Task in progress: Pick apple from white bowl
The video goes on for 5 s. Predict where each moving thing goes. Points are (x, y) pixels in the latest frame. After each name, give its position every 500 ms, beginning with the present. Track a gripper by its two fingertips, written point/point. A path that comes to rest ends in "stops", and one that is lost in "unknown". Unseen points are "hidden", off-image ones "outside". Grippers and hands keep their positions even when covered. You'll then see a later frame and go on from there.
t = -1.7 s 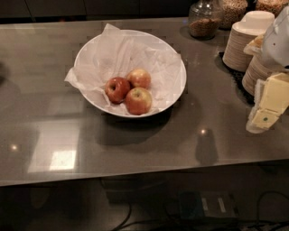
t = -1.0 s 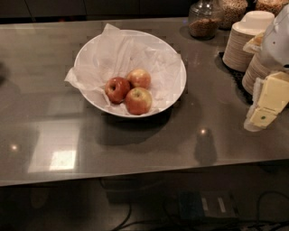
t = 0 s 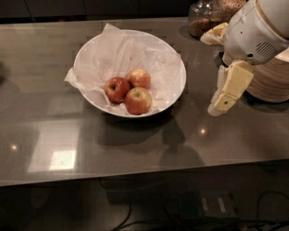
cream two-finger robot gripper: (202, 40)/(212, 112) (190, 45)/(197, 112) (177, 51)/(183, 112) (165, 59)/(168, 107) (154, 64)/(158, 100) (148, 64)/(153, 98) (143, 69)/(149, 101) (140, 77)/(144, 105) (138, 83)/(142, 108) (136, 86)/(140, 110) (135, 87)/(139, 110)

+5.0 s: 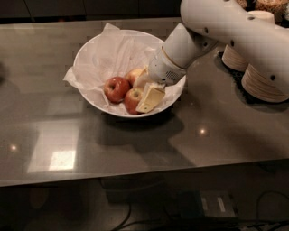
large red-yellow apple: (137, 101) (136, 101) (139, 100) (144, 96) (153, 85) (163, 72) (166, 67) (165, 71) (158, 80) (152, 89) (150, 92)
red apple with sticker: (116, 90) (116, 89) (116, 90) (118, 92) (119, 92) (119, 92) (119, 92) (120, 92) (121, 94) (123, 95) (123, 95)
cream two-finger robot gripper: (135, 87)/(139, 110) (134, 87)/(138, 110) (137, 86)/(140, 109) (144, 80)/(146, 103) (153, 69)/(155, 92) (161, 54)/(164, 78) (162, 48)/(166, 71) (162, 47)/(166, 71) (162, 42)/(168, 73) (163, 38)/(170, 75) (161, 37)/(166, 79)

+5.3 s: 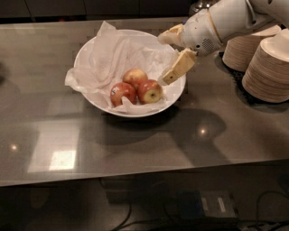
cream two-finger robot gripper: (159, 39)/(161, 82) (154, 55)/(156, 73) (151, 61)/(152, 77) (148, 62)/(150, 87) (144, 64)/(147, 97) (143, 72)/(146, 93) (145, 72)/(148, 100) (147, 72)/(150, 102) (146, 74)/(149, 102) (146, 77)/(147, 103) (144, 78)/(145, 103)

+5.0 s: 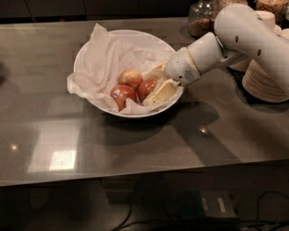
large red-yellow apple: (150, 92) (150, 93) (151, 93) (153, 90) (154, 83) (153, 87) (151, 94) stops
cream two-finger robot gripper: (144, 78)/(145, 103) (143, 78)/(144, 101) (144, 79)/(146, 100) (147, 76)/(148, 96) (149, 67)/(150, 88) (151, 63)/(152, 69) (151, 63)/(152, 69) (151, 64)/(152, 69) (153, 54)/(154, 75) (156, 41)/(156, 84) (153, 42)/(149, 84)

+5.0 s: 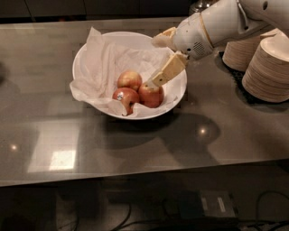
red apple with sticker: (126, 101) (126, 101) (126, 101) (126, 101) (126, 101) (126, 101) (126, 101) (124, 100) (122, 100) stops
cream two-finger robot gripper: (153, 42)/(149, 84) (148, 55)/(148, 74) (148, 61)/(147, 78) (150, 63)/(147, 88) (151, 68)/(148, 90) (151, 72)/(148, 93) (152, 77)/(149, 96) (149, 78)/(145, 97) (147, 79)/(143, 98) (144, 79)/(141, 98) (144, 78)/(139, 105)

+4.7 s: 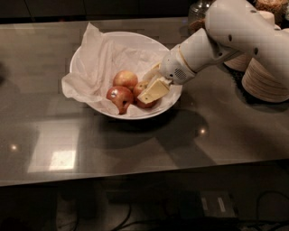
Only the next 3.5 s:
large red-yellow apple: (146, 95) (147, 94) (147, 93) (147, 93) (147, 93) (149, 68) (151, 50) (154, 41)
red apple with sticker: (120, 99) (121, 100) (121, 100) (121, 99) (121, 99) (129, 102) (133, 103) (134, 104)
white paper liner: (119, 75) (120, 77) (121, 77) (121, 77) (121, 77) (132, 78) (139, 75) (144, 72)
cream two-finger robot gripper: (144, 79)/(140, 98) (145, 77)/(139, 109) (145, 78)/(138, 111) (145, 79)/(137, 111) (145, 79)/(137, 110) (143, 52)/(137, 79) (145, 34)/(139, 60) (148, 24)/(141, 51)

